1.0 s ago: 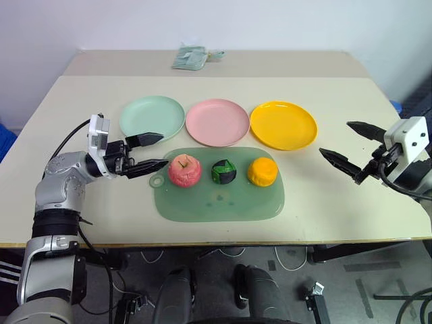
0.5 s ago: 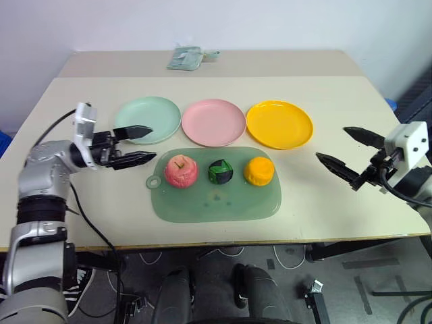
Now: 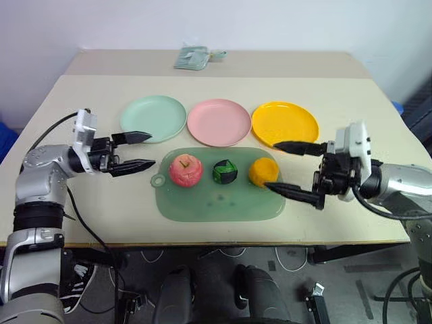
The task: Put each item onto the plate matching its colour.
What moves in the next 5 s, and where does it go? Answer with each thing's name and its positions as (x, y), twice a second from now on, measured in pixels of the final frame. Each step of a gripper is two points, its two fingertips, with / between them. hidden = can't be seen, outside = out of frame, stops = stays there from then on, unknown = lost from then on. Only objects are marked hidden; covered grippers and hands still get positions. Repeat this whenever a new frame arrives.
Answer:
pink apple: (185, 170) (185, 170) (185, 170) (192, 156) (215, 111) (223, 124) stops
green and black ball: (224, 171) (224, 171) (224, 171) (224, 171) (224, 171) (224, 171) (222, 171) (223, 171) (214, 149) (203, 126) (176, 111)
left gripper: (153, 136)/(156, 161) (172, 143)/(176, 171) (185, 149)/(190, 178) (194, 138)/(202, 160) (211, 96)/(228, 107) (214, 110)/(229, 118) (205, 114)/(212, 135) (225, 144)/(232, 172) (214, 131)/(225, 150) (201, 113)/(216, 123) (164, 92)/(184, 98)
right gripper: (273, 145)/(263, 184) (270, 150)/(260, 187) (269, 152)/(258, 189) (276, 144)/(261, 178) (303, 112)/(275, 133) (301, 116)/(274, 140) (280, 140)/(261, 173) (274, 150)/(259, 183) (277, 140)/(259, 173) (280, 130)/(259, 162) (285, 121)/(263, 150)

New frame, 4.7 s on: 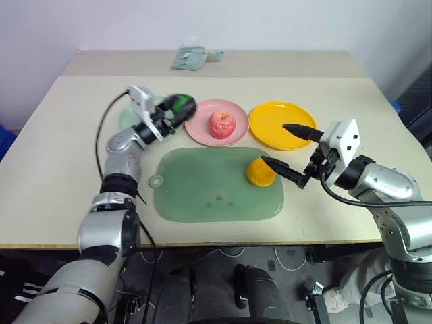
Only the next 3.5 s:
green and black ball: (183, 107) (171, 114) (161, 119) stops
yellow-orange fruit: (262, 171) (263, 172) (263, 172) (259, 171) (258, 171) (268, 137) (274, 125) (276, 126)
left gripper: (179, 97)/(194, 103) (155, 89)/(177, 95) (145, 92)/(167, 102) (181, 128)/(184, 155) (180, 132)/(186, 159) (169, 119)/(180, 142) (172, 115)/(185, 137) (169, 135)/(178, 158)
right gripper: (282, 126)/(261, 156) (287, 118)/(264, 146) (290, 117)/(266, 143) (278, 140)/(260, 165) (264, 152)/(249, 174) (275, 131)/(257, 146) (283, 117)/(260, 127) (280, 116)/(261, 140)

